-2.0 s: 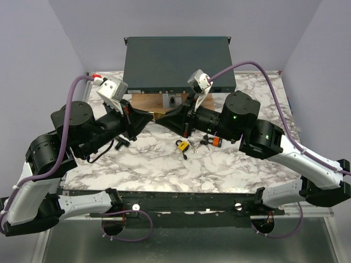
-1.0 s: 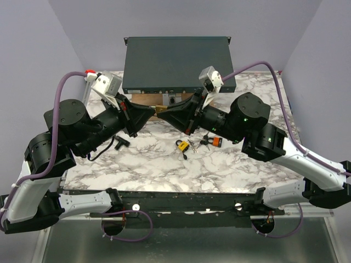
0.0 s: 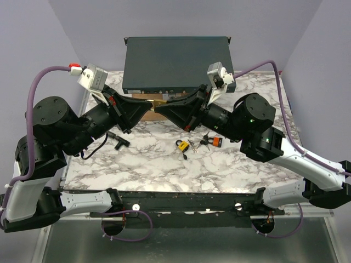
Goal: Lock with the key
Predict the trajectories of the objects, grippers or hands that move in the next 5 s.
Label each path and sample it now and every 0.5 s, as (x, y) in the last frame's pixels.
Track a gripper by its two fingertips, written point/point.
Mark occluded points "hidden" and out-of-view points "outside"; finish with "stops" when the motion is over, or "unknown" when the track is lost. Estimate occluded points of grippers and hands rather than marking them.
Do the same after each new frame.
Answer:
brass padlock: (157, 105) (158, 101) (159, 99) (157, 101) (156, 113) (171, 119) (164, 124) (148, 132) (152, 140) (150, 139) (154, 137)
small silver key: hidden hidden hidden hidden hidden hidden (174, 127) (159, 134) (163, 141) (162, 141) (166, 139)
robot's left gripper: (157, 105)/(157, 105) (158, 101)/(158, 101) (159, 102)/(159, 102) (161, 104)/(161, 104) (159, 115)/(159, 115) (171, 122)/(171, 122) (162, 123)/(162, 123) (140, 133)/(140, 133) (149, 139)/(149, 139) (147, 137)/(147, 137) (154, 134)/(154, 134)
robot's right gripper: (152, 109)/(153, 108) (152, 105)/(153, 104) (152, 105)/(153, 104) (151, 107)/(152, 106) (153, 119)/(156, 115) (153, 139)/(164, 122) (169, 147)/(179, 125) (175, 140)/(176, 118) (172, 143)/(165, 124) (166, 142)/(159, 128) (165, 141)/(161, 133)

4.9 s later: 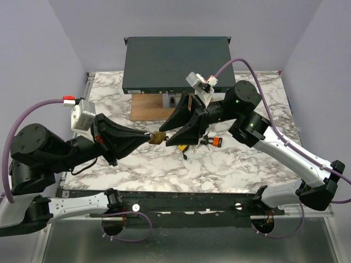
brass padlock: (155, 138) (150, 135) (146, 134) (188, 138) (224, 152) (242, 156) stops
small silver key: (166, 139) (166, 140) (167, 142) hidden hidden hidden hidden hidden hidden (237, 153) (237, 153)
robot's left gripper: (152, 135)/(152, 135) (153, 133)/(153, 133) (143, 132)/(143, 132) (175, 131)/(175, 131) (218, 151)/(218, 151) (242, 153)/(242, 153) (245, 153)/(245, 153) (237, 150)/(243, 149) (229, 145)/(239, 145) (225, 141)/(237, 143) (214, 130)/(230, 136)
robot's right gripper: (165, 143)/(159, 130) (164, 138)/(163, 138) (168, 143)/(168, 143) (198, 129)/(198, 129) (238, 134)/(238, 134) (252, 139)/(252, 139) (250, 144)/(250, 144) (247, 151)/(248, 151) (244, 154)/(244, 154) (241, 151)/(245, 154) (238, 124)/(251, 136)

